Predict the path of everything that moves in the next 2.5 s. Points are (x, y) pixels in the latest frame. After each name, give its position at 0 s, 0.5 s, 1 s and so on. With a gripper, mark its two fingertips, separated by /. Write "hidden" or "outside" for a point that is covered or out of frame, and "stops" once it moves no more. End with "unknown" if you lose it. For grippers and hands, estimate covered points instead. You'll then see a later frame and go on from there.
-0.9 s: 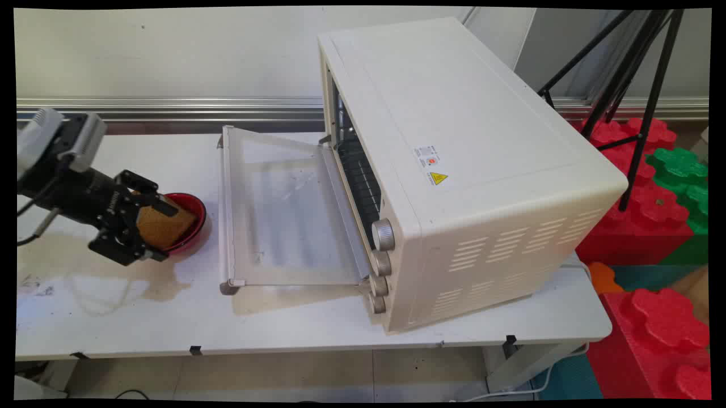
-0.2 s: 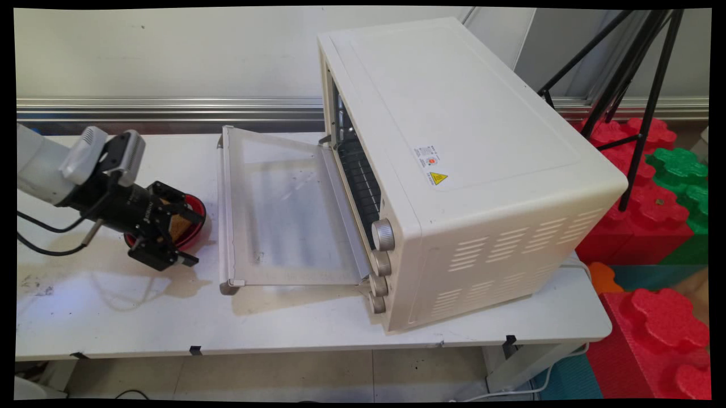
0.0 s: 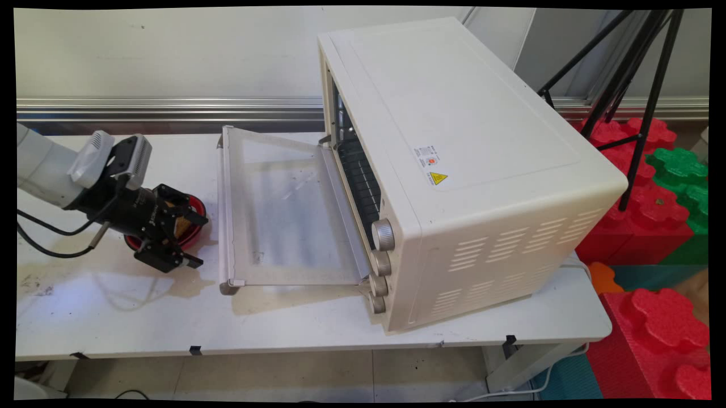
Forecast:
glass oven door: (286, 211) (286, 211) (286, 211) (289, 205) (296, 193) (305, 181)
black robot gripper: (206, 221)/(201, 264) (217, 238)/(215, 253) (225, 241)/(223, 247) (233, 227)/(232, 233) (251, 210)/(250, 216) (280, 189)/(279, 196)

